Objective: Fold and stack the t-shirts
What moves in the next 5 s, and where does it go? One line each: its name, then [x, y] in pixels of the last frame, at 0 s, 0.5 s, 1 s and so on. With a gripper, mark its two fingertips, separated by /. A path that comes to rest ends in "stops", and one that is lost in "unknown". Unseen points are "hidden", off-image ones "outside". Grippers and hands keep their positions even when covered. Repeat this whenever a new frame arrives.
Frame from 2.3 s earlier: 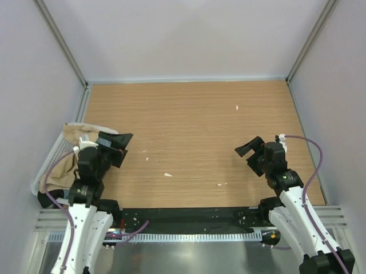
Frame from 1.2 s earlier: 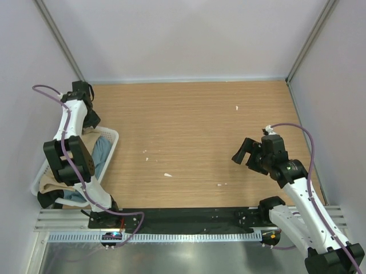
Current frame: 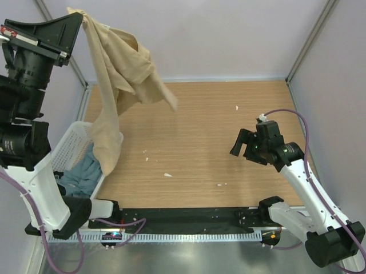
tan t-shirt: [121, 86] [142, 146] [136, 155] [162, 168] [189, 180] [200, 189] [200, 194] [200, 195] [202, 186] [207, 158] [206, 139]
robot's left gripper: [81, 12]/[81, 12] [167, 125]/[167, 125] [151, 135]/[151, 135] [151, 110]/[151, 110] [164, 103]/[164, 103] [119, 163]/[137, 157] [146, 171]/[162, 169] [151, 168]/[164, 167] [160, 151]/[160, 151] [137, 144]/[137, 144] [132, 160]/[145, 157]
robot's right gripper: [231, 152]/[249, 158] [218, 153]/[234, 157] [170, 171]/[181, 162] [172, 120]/[172, 120] [197, 123]/[198, 122] [187, 155]/[205, 153] [203, 176]/[214, 177] [201, 177]/[206, 178] [213, 156]/[213, 156] [243, 73]/[243, 73] [217, 125]/[231, 127]

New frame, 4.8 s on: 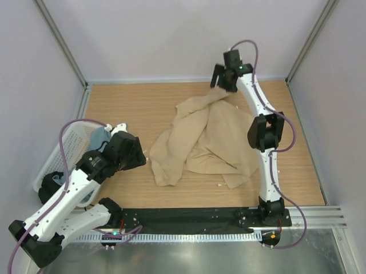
robot's left gripper: [132, 161]/[145, 158] [152, 160]/[164, 158] [157, 154]/[167, 152] [159, 155]/[165, 154] [165, 169]/[167, 169] [164, 171]/[168, 172] [164, 171]/[168, 172] [164, 169]/[169, 169] [165, 171]/[169, 171] [165, 170]/[165, 170] [155, 164]/[155, 164]
robot's right gripper: [211, 87]/[225, 91] [238, 145]/[244, 148] [253, 156]/[259, 162] [256, 132]/[264, 137] [262, 135]/[276, 143] [260, 151]/[274, 159] [258, 155]/[272, 163] [257, 155]/[272, 163] [256, 156]/[270, 164] [257, 155]/[270, 163] [252, 157]/[266, 165]

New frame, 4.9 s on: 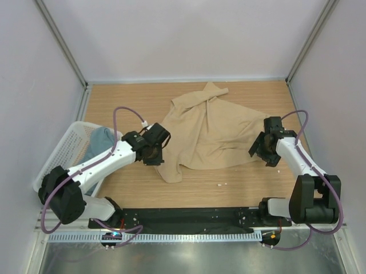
tan t-shirt: [207, 134] [205, 134] [203, 140] [203, 140] [203, 140] [206, 130] [204, 130] [201, 146] [198, 163] [217, 154] [218, 139]
robot's left gripper: [157, 163]/[157, 163] [134, 154]/[134, 154] [137, 153]/[137, 153] [142, 152]/[142, 152] [142, 152]/[142, 152] [139, 134]/[139, 134] [128, 49]/[128, 49] [49, 60]/[49, 60] [116, 33]/[116, 33] [167, 99]/[167, 99] [169, 81]/[169, 81]
robot's right gripper: [253, 156]/[266, 165] [264, 158]/[272, 164] [257, 170]/[262, 175] [258, 175]/[261, 178] [258, 174]/[260, 177] [262, 162]/[262, 162] [295, 80]/[295, 80] [346, 94]/[346, 94] [296, 86]/[296, 86] [265, 111]/[265, 111] [269, 101]/[269, 101]

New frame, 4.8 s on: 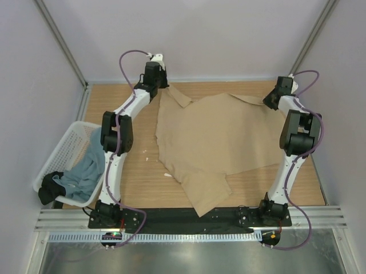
tan t-shirt: [218, 140] [217, 136] [203, 123] [191, 116] [182, 119] [194, 158] [203, 147] [203, 144] [204, 143] [204, 146] [204, 149]
robot's left gripper: [167, 80]/[167, 80] [167, 70]/[167, 70] [149, 50]/[149, 50] [69, 10]/[69, 10] [30, 20]/[30, 20] [143, 65]/[143, 65] [157, 80]/[157, 80] [160, 70]/[160, 70] [155, 81]/[155, 81] [151, 108]/[151, 108] [146, 122]/[146, 122]
robot's right gripper: [266, 104]/[266, 104] [274, 95]/[274, 95] [282, 80]/[282, 80] [318, 53]/[318, 53] [330, 63]/[330, 63] [267, 90]/[267, 90] [254, 96]/[254, 96] [258, 90]/[258, 90] [259, 96]/[259, 96] [263, 100]/[263, 100] [263, 108]/[263, 108]

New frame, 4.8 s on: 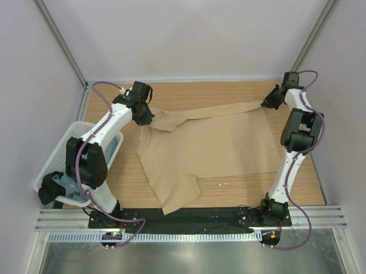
robot's left gripper: [149, 123]/[149, 123] [146, 122]/[146, 122] [147, 135]/[147, 135] [147, 137]/[148, 137] [141, 111]/[151, 105] [143, 112]/[152, 107] [145, 114]/[151, 111] [148, 114]/[148, 113] [146, 117]/[146, 117] [146, 112]/[146, 112] [137, 108]/[144, 102]
robot's right gripper: [262, 105]/[262, 105] [265, 106]/[265, 106] [265, 115]/[265, 115] [265, 116]/[266, 116] [263, 99]/[272, 107] [258, 97]/[269, 104] [258, 100]/[267, 105] [257, 101]/[265, 106] [260, 105]/[260, 105] [271, 107]/[271, 107] [274, 103]/[278, 106]

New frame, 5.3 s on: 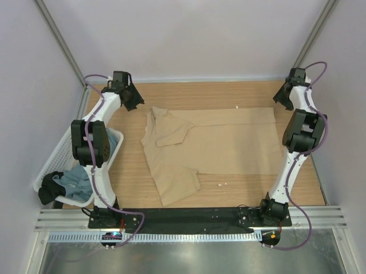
robot's left gripper: [137, 107]/[143, 103] [146, 119]/[147, 118] [150, 116]/[151, 115] [141, 113]/[141, 113] [141, 112]/[145, 110] [155, 142]/[160, 139] [158, 142]/[162, 140] [157, 142]/[161, 140] [159, 145]/[163, 143] [159, 144]/[161, 143] [159, 135]/[159, 135]
robot's right gripper: [277, 103]/[286, 108] [269, 121]/[269, 121] [266, 127]/[266, 127] [270, 133]/[270, 133] [270, 120]/[274, 123] [273, 116]/[279, 120] [272, 120]/[278, 125] [273, 120]/[279, 124] [273, 120]/[279, 124] [273, 120]/[279, 124] [281, 124]/[284, 128]

